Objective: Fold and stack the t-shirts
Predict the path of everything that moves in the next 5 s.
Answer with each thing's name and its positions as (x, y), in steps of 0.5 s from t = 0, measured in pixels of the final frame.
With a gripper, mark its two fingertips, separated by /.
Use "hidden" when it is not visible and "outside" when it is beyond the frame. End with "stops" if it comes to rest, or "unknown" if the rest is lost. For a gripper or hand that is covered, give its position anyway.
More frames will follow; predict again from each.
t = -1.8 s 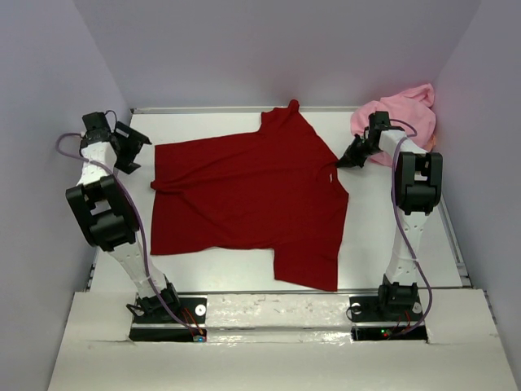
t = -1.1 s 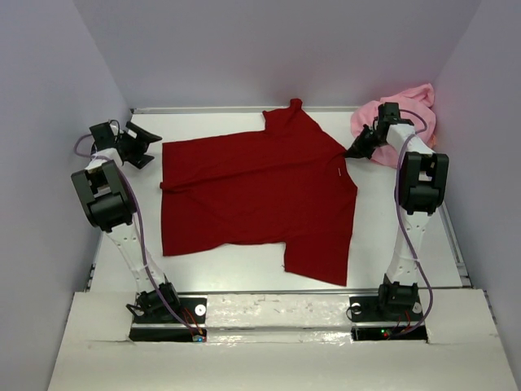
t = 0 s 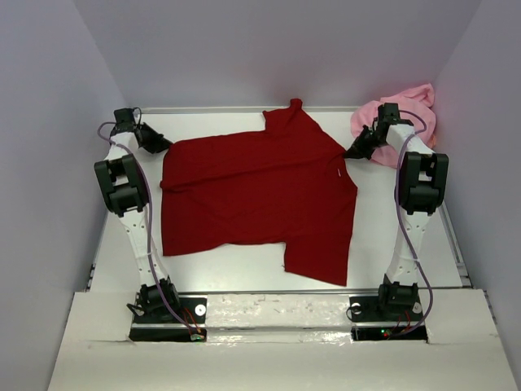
red t-shirt: (267, 191) (265, 192) (264, 192) (263, 192) (263, 192) (266, 195) (270, 198) (271, 202) (273, 212) (275, 226) (276, 240)
robot's left gripper: (171, 145)/(171, 144) (164, 146)/(164, 145) (160, 146)/(160, 146) (173, 147)/(173, 147) (175, 146)/(175, 146) (171, 146)/(171, 146) (171, 149)/(172, 149) (173, 159)/(173, 158) (177, 178)/(177, 177) (185, 201)/(185, 201) (182, 220)/(182, 220)
robot's right gripper: (344, 157)/(344, 157) (342, 155)/(349, 162) (339, 129)/(350, 139) (322, 131)/(329, 139) (310, 143)/(310, 144) (324, 147)/(324, 147) (334, 157)/(334, 157) (335, 163)/(335, 163) (339, 181)/(339, 181) (345, 203)/(345, 203) (348, 216)/(352, 219)

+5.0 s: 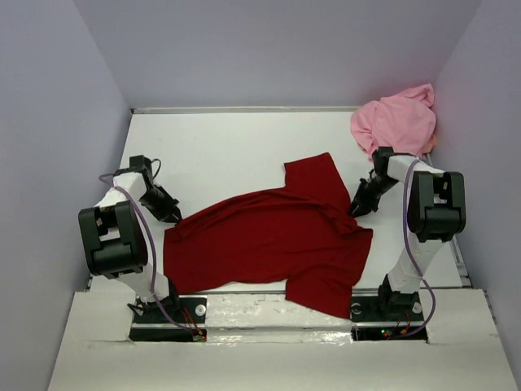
robot's left gripper: (182, 220)/(182, 220) (183, 190)/(183, 190) (188, 186)/(188, 186) (188, 184)/(188, 183) (187, 181)/(188, 181) (187, 181)/(187, 181) (187, 181)/(187, 181) (187, 181)/(187, 181) (185, 180)/(186, 180) (185, 179)/(186, 179) (186, 176)/(186, 176)
robot's right gripper: (348, 216)/(352, 219) (350, 184)/(365, 192) (333, 160)/(344, 167) (329, 143)/(338, 150) (327, 145)/(336, 151) (321, 147)/(330, 152) (324, 150)/(331, 153) (328, 154)/(332, 156) (328, 156)/(330, 156) (324, 153)/(324, 153) (321, 140)/(321, 140)

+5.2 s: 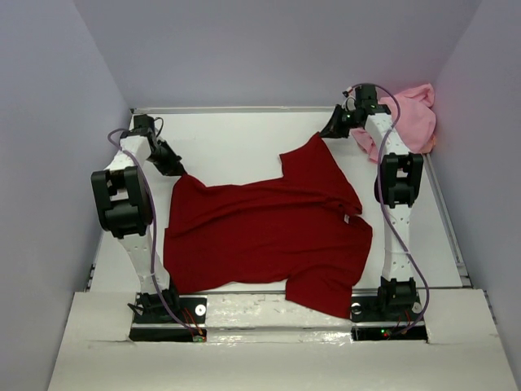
red t-shirt: (273, 231) (271, 222) (270, 219) (269, 218) (269, 217) (268, 216) (267, 216) (268, 218) (269, 219) (269, 222) (269, 225)
robot's left gripper: (185, 173)/(185, 173) (183, 157)/(183, 157) (182, 155)/(182, 155) (179, 157)/(179, 157) (176, 159)/(176, 159) (176, 160)/(176, 160) (172, 152)/(172, 152) (173, 159)/(173, 159) (172, 169)/(173, 168) (170, 170)/(170, 170) (169, 174)/(169, 173)
robot's right gripper: (319, 136)/(319, 136) (316, 122)/(316, 122) (318, 116)/(318, 116) (319, 112)/(319, 112) (322, 105)/(322, 105) (322, 114)/(322, 114) (324, 114)/(324, 114) (324, 118)/(324, 118) (328, 119)/(328, 119) (329, 126)/(329, 126) (332, 134)/(332, 134)

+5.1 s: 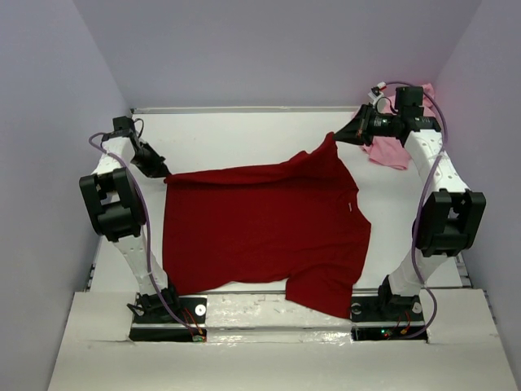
red t-shirt: (269, 226) (268, 231) (268, 234) (268, 237) stops
robot's left gripper: (169, 175)/(170, 174) (170, 178)/(170, 177) (172, 187)/(172, 187) (173, 193)/(173, 193) (179, 211)/(179, 211) (173, 211)/(178, 206) (166, 195)/(171, 190) (167, 200)/(172, 195) (174, 195)/(178, 190) (169, 199)/(173, 193) (168, 206)/(172, 201)
robot's right gripper: (333, 137)/(333, 137) (334, 155)/(334, 155) (337, 170)/(337, 170) (340, 194)/(340, 194) (344, 211)/(344, 211) (350, 228)/(350, 228) (351, 238)/(356, 242) (348, 209)/(366, 221) (347, 197)/(358, 208) (347, 185)/(357, 195) (348, 184)/(356, 193)

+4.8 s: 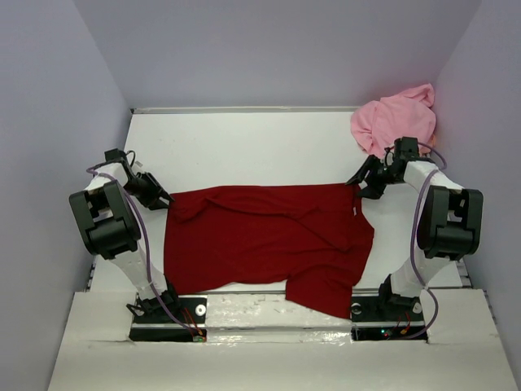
robot's left gripper: (169, 206)/(174, 201) (166, 206)/(170, 201) (166, 207)/(170, 202) (166, 215)/(172, 208) (174, 223)/(180, 215) (174, 210)/(178, 202) (174, 214)/(178, 205) (164, 206)/(167, 197) (169, 211)/(172, 202) (179, 209)/(182, 201) (179, 213)/(183, 205)

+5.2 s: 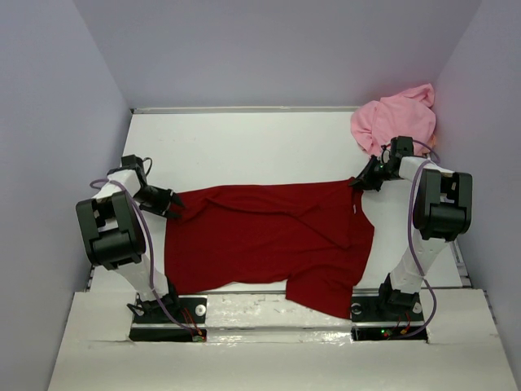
robot's left gripper: (181, 216)/(184, 208) (184, 211)/(184, 211) (172, 200)/(172, 200) (165, 218)/(175, 204) (161, 192)/(183, 183) (169, 201)/(191, 195) (178, 206)/(199, 200) (185, 211)/(205, 206) (195, 211)/(196, 211) (192, 212)/(195, 211) (190, 210)/(192, 209)
robot's right gripper: (350, 186)/(350, 186) (350, 186)/(350, 186) (351, 185)/(351, 185) (351, 183)/(351, 183) (351, 182)/(351, 182) (351, 179)/(351, 179) (352, 179)/(352, 179) (352, 179)/(352, 179) (352, 179)/(352, 179) (352, 178)/(352, 178) (351, 170)/(351, 170)

